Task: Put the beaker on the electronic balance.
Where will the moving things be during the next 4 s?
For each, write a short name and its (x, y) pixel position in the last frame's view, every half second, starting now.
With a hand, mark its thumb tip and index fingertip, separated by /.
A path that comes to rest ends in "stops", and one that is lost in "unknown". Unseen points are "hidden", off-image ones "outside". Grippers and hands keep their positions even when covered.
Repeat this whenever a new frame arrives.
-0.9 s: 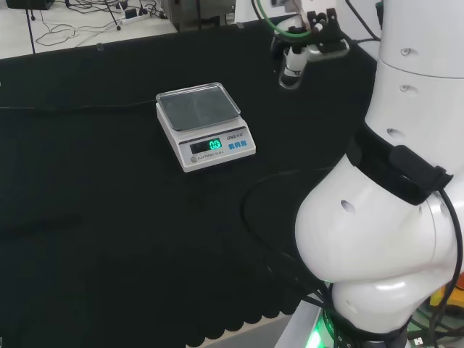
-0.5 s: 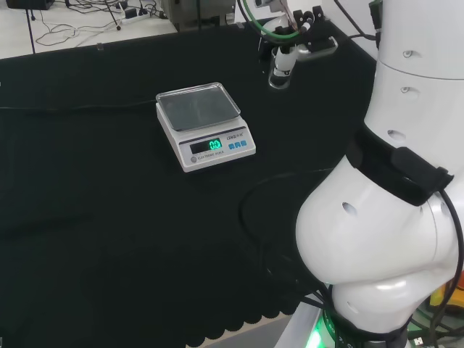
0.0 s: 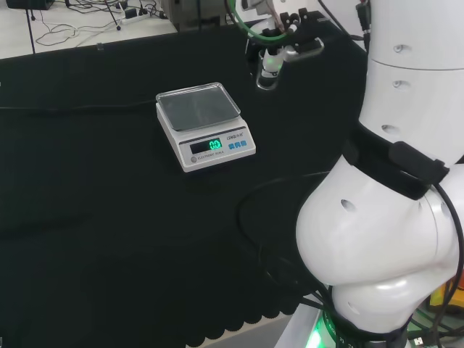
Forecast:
clear glass beaker: (269, 70) (245, 67) (232, 79) (218, 90) (208, 99) stops
five-fingered robot hand: (266, 81)/(251, 60) (244, 78)/(228, 60) (230, 90)/(215, 75) (216, 101)/(202, 90) (206, 108)/(192, 99) (203, 109)/(189, 98) (200, 108)/(185, 93) (201, 95)/(186, 72) (204, 61)/(189, 33)

